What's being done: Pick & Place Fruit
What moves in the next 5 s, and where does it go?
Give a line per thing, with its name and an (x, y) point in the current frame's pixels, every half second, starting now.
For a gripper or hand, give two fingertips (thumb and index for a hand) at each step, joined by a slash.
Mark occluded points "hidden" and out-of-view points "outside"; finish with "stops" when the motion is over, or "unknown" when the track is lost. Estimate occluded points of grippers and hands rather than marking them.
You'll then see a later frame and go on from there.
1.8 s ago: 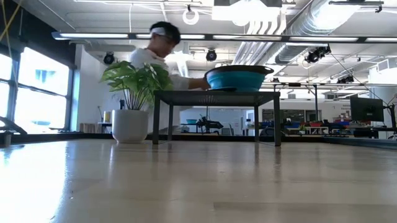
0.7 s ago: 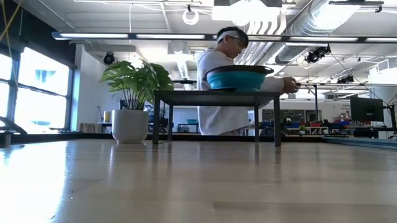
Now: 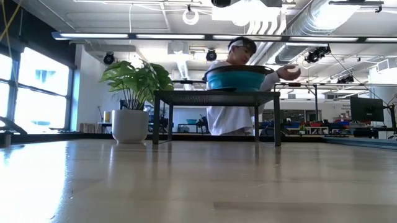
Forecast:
red toy strawberry: hidden hidden hidden hidden hidden hidden hidden hidden (209, 32) (223, 51) (236, 62)
hand on the right: (295, 66)/(300, 69) (291, 63)/(297, 66) (290, 62)/(296, 64) (283, 63)/(286, 66) (279, 66)/(282, 68) (275, 69)/(280, 69) (261, 100)/(260, 103) (249, 125)/(244, 129) outside outside (266, 77)/(269, 81)
robot's right gripper: outside outside outside outside outside outside outside outside (205, 29)/(209, 37) (219, 49)/(226, 55) (231, 61)/(238, 65)

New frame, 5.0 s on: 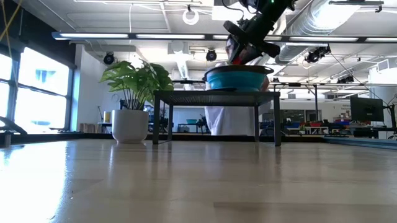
hand on the right: (266, 77)/(269, 81) (287, 85)/(291, 90) (286, 85)/(290, 90) (285, 85)/(290, 89) (285, 86)/(289, 91) (284, 88)/(288, 92) (283, 89)/(287, 93) (283, 90)/(286, 93) (282, 90)/(285, 94) (283, 89)/(286, 93) (283, 86)/(287, 90)
robot's right gripper: (231, 61)/(238, 65) (232, 63)/(241, 67) (231, 35)/(240, 43) outside outside outside outside outside outside outside outside

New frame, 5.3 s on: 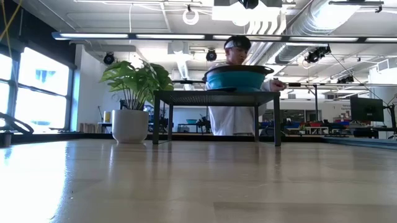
hand on the right: (283, 83)/(287, 86) (275, 98)/(280, 103) (269, 110)/(274, 116) outside outside outside outside outside outside outside outside

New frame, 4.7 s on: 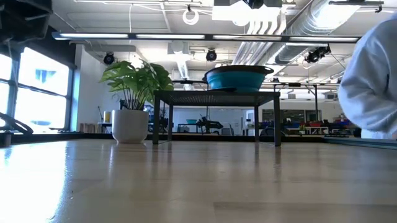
red toy strawberry: hidden (3, 59) (97, 46) (183, 39) (206, 34) (216, 37) (219, 52) (218, 60) hidden hidden hidden
robot's left gripper: outside (2, 70)/(18, 66) (98, 55)/(106, 51) (180, 47)/(187, 41) (219, 32)/(225, 25) (218, 40)/(223, 34) (221, 55)/(226, 51) (218, 60)/(223, 57) (220, 65)/(226, 62) (220, 62)/(229, 57) (220, 48)/(230, 42)

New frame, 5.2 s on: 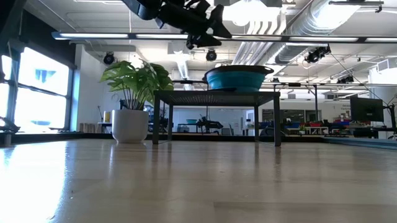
robot's left gripper: (221, 43)/(231, 37) (209, 34)/(218, 25) (218, 18)/(222, 13) (223, 10)/(224, 10) (212, 6)/(212, 6) outside outside outside outside outside outside

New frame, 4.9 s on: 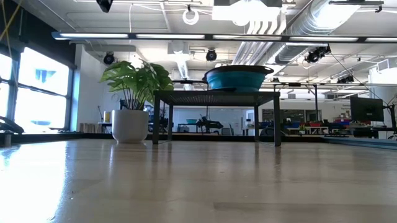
robot's right gripper: outside outside outside outside outside outside outside outside outside outside (322, 16)/(322, 16)

